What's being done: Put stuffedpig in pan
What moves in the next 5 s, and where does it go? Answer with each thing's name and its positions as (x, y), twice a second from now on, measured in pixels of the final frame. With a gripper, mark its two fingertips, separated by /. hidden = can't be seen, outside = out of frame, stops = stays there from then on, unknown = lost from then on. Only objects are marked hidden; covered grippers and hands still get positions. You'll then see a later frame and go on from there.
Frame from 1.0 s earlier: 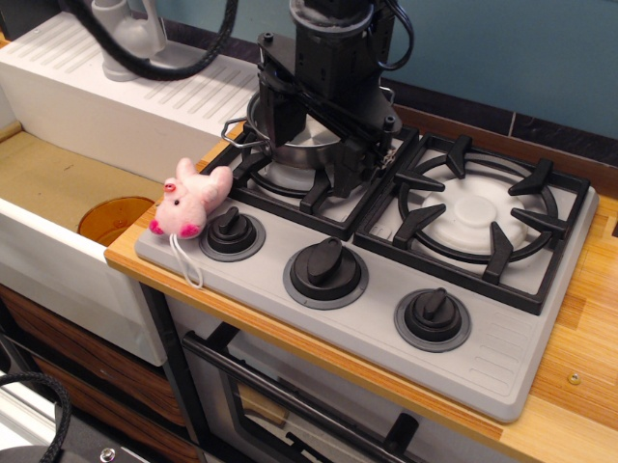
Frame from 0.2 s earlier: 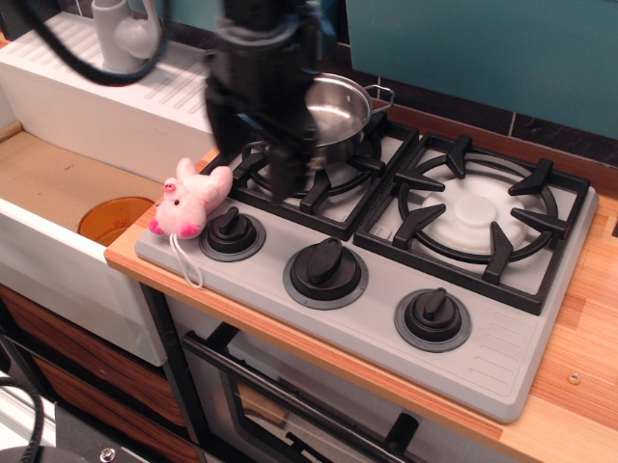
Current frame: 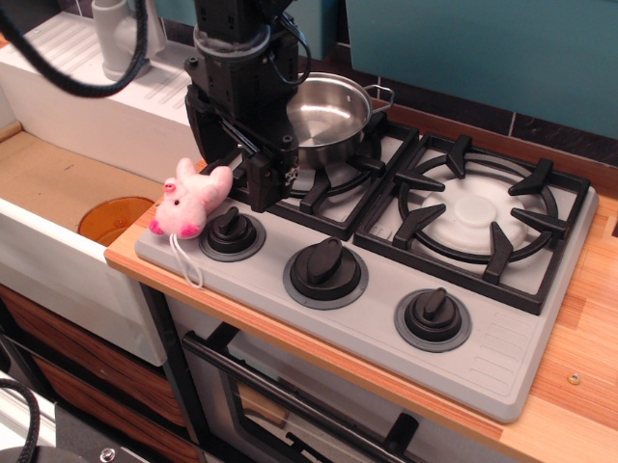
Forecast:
pink stuffed pig: (190, 200) (190, 200) (191, 200) (175, 209) (172, 205) (199, 169) (243, 131) (287, 92) (315, 68) (318, 82) (321, 97)
black robot gripper: (214, 162)/(261, 209) (165, 150)/(203, 198) (168, 164)/(200, 207) (171, 191)/(197, 224) (172, 190)/(193, 214) (199, 152)/(221, 176) (242, 114)/(267, 139) (285, 77)/(312, 102) (308, 45)/(344, 77) (315, 48)/(352, 85) (322, 52)/(361, 92)

